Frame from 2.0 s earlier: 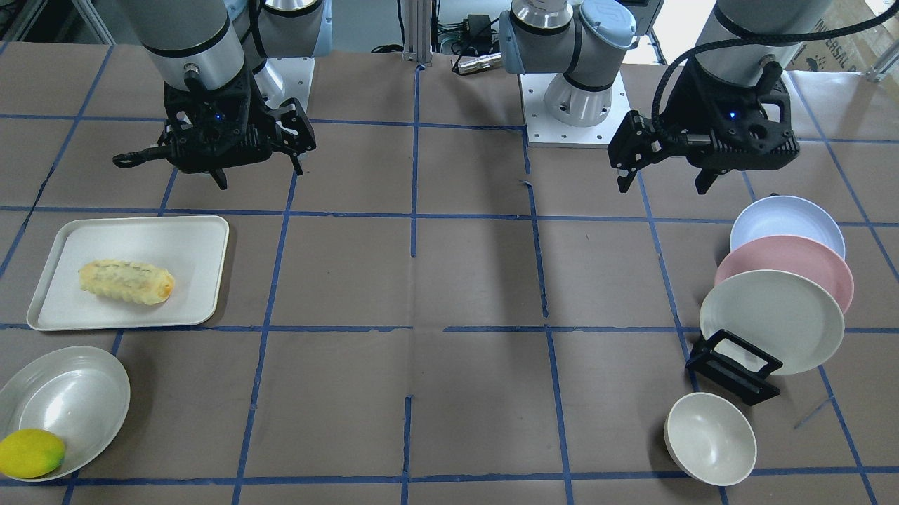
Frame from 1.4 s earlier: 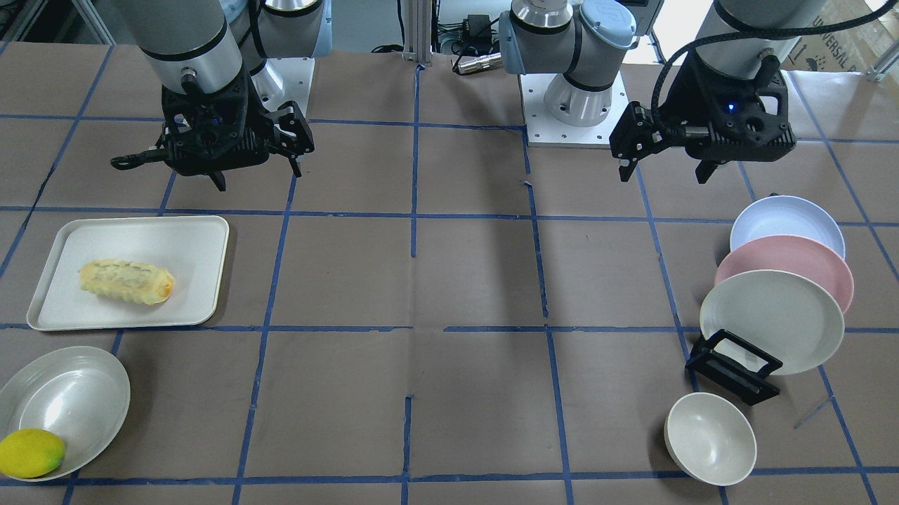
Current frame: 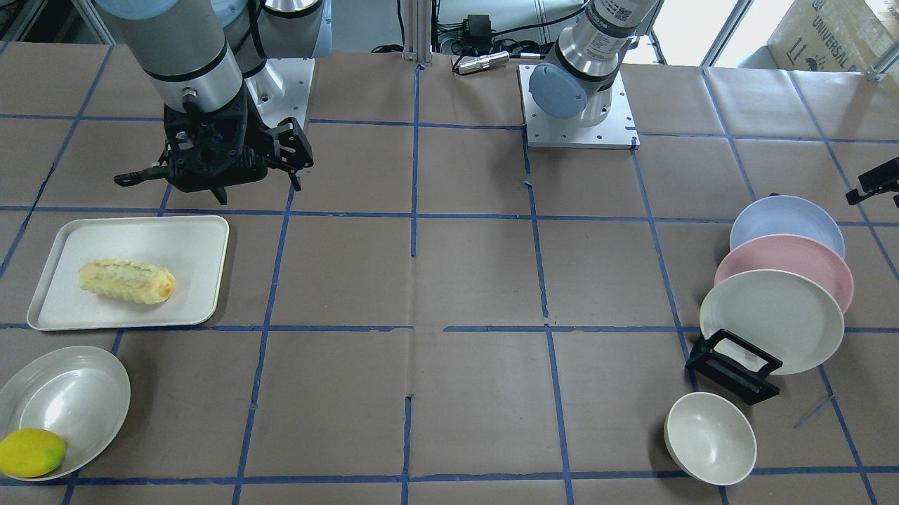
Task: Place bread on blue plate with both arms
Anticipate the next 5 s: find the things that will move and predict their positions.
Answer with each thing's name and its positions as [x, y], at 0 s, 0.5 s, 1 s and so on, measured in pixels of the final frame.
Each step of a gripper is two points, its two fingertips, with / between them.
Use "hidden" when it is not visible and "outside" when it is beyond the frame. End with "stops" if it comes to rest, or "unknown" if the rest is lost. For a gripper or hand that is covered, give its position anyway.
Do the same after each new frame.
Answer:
yellow bread roll: [128, 282] [128, 282] [128, 282] [128, 282] [128, 282] [128, 282] [138, 278] [143, 265] [159, 231] [184, 199] [193, 186]
blue plate: [788, 243] [788, 243] [788, 243] [788, 243] [788, 243] [788, 243] [795, 239] [802, 219] [806, 189] [760, 176] [708, 189]
robot's left gripper: [894, 202]/[850, 199] [888, 248]/[846, 243] [861, 267]/[824, 262] [839, 262]/[812, 257] [828, 261]/[813, 258] [829, 259]/[822, 257] [842, 252]/[838, 251] [858, 234]/[854, 233] [863, 199]/[859, 199] [816, 170]/[813, 170] [741, 200]/[738, 200]
robot's right gripper: [295, 188]/[228, 200] [228, 253]/[165, 274] [190, 271]/[137, 308] [156, 275]/[111, 316] [157, 264]/[119, 304] [158, 255]/[122, 292] [165, 265]/[139, 292] [152, 272]/[146, 277] [175, 232]/[168, 237] [203, 197]/[195, 202] [210, 181]/[202, 185]

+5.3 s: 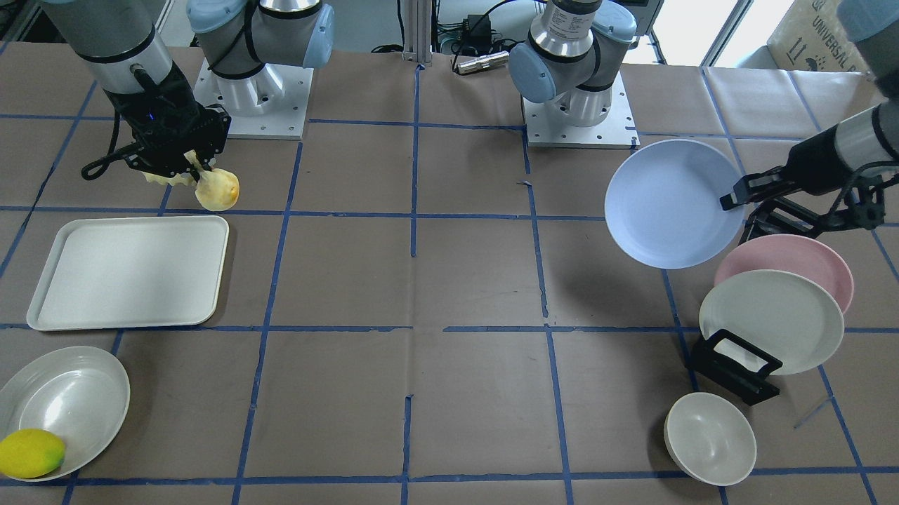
yellow bread roll: [194, 181] [241, 193] [289, 206] [335, 231] [367, 281] [397, 314] [432, 320] stops
blue plate: [674, 203] [576, 244] [478, 285] [432, 305] [419, 319] [417, 327] stops
robot's left gripper: [688, 222]/[684, 222] [607, 253]/[604, 253] [524, 289]/[520, 289] [474, 309]/[470, 309] [510, 318]/[490, 322] [619, 280]/[574, 291] [672, 215]/[614, 224] [652, 185]/[586, 190] [686, 165]/[617, 171] [688, 149]/[624, 156] [685, 159]/[621, 165]
robot's right gripper: [218, 176]/[210, 180] [255, 169]/[247, 172] [302, 197]/[295, 200] [364, 235]/[357, 239] [387, 300]/[381, 304] [416, 311]/[407, 315] [442, 315]/[400, 335] [413, 308]/[362, 336] [309, 255]/[250, 280] [256, 204]/[192, 225] [257, 205]/[194, 225]

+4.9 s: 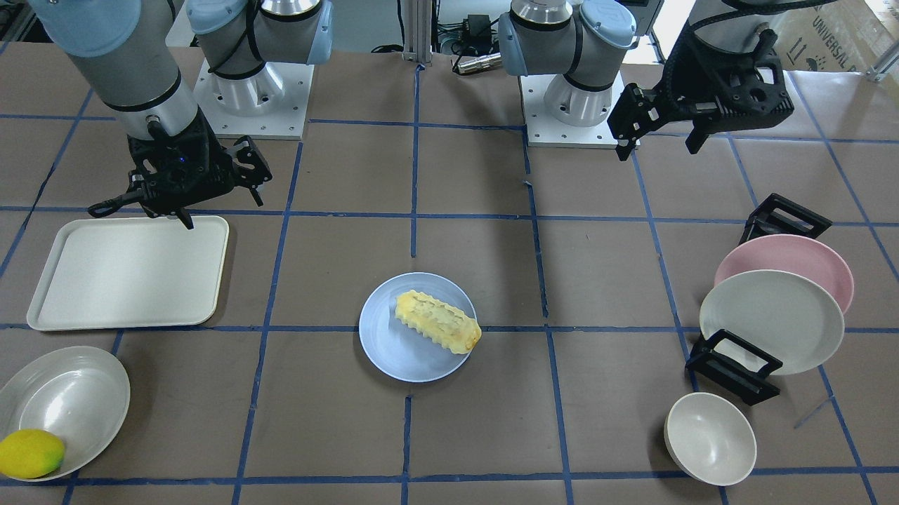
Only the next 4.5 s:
robot's left gripper: [687, 157]/[622, 164] [673, 161]/[607, 166] [673, 165]/[607, 169] [674, 165]/[608, 169] [674, 165]/[608, 169] [674, 166]/[607, 169] [675, 166]/[609, 170] [676, 174]/[608, 177] stops
robot's right gripper: [258, 204]/[195, 224] [255, 207]/[191, 226] [260, 199]/[196, 217] [259, 181]/[190, 196] [256, 184]/[187, 199] [255, 184]/[185, 201] [255, 185]/[185, 201] [259, 182]/[189, 199] [277, 176]/[209, 195] [279, 178]/[211, 196]

